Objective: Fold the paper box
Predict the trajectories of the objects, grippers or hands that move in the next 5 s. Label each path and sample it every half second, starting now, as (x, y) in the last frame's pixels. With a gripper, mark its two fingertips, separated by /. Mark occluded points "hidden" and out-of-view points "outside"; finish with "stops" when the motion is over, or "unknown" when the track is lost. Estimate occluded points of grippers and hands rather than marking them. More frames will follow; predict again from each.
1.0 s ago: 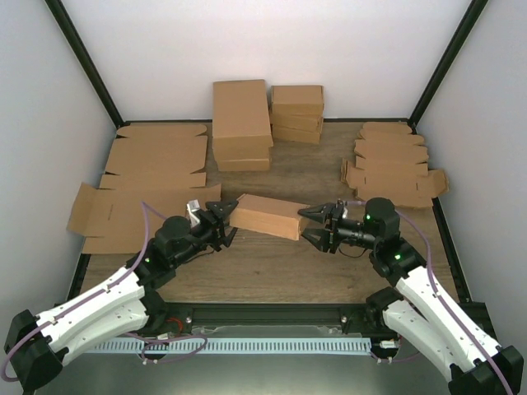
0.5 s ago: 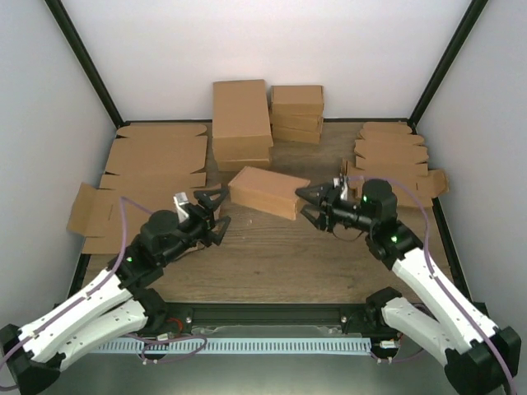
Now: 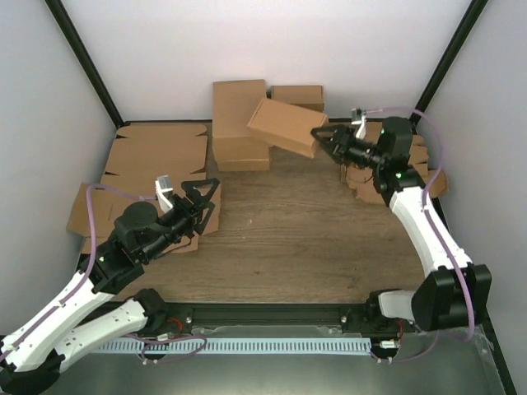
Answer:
small folded cardboard box: (287, 128) (299, 95) (297, 81) (300, 84) stops
robot's left gripper: (214, 204)/(218, 181) (216, 207)/(228, 189) (213, 209)/(229, 194) (215, 207)/(235, 192) (222, 207)/(244, 193) (225, 205)/(247, 191) (225, 205)/(247, 191) (209, 196)/(236, 189) (187, 203)/(213, 204) (180, 210)/(210, 214) (174, 218)/(204, 217)
robot's right gripper: (313, 132)/(317, 140) (322, 97)/(328, 101) (318, 87)/(324, 87) (319, 92)/(325, 90) (317, 97)/(324, 93) (321, 88)/(334, 85) (323, 83)/(341, 81) (322, 81)/(339, 76) (319, 130)/(337, 127) (326, 177)/(350, 170) (344, 202)/(372, 201)

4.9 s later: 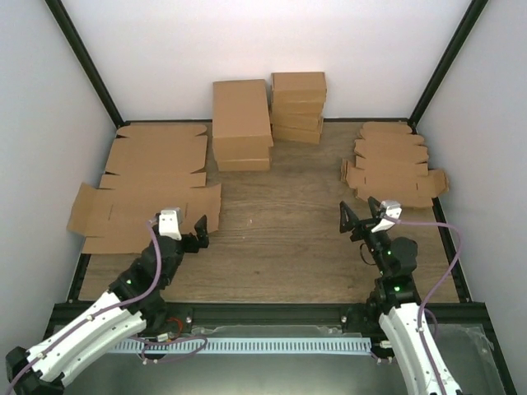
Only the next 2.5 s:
robot's left gripper: (175, 216)/(206, 217) (157, 218)/(186, 212) (137, 205)/(169, 197) (145, 190)/(174, 185) (145, 185)/(175, 181) (145, 184)/(175, 181)
robot's right gripper: (342, 203)/(370, 199) (351, 205)/(378, 210) (344, 198)/(373, 200) (341, 186)/(370, 183) (337, 188)/(365, 183) (338, 187)/(366, 182)

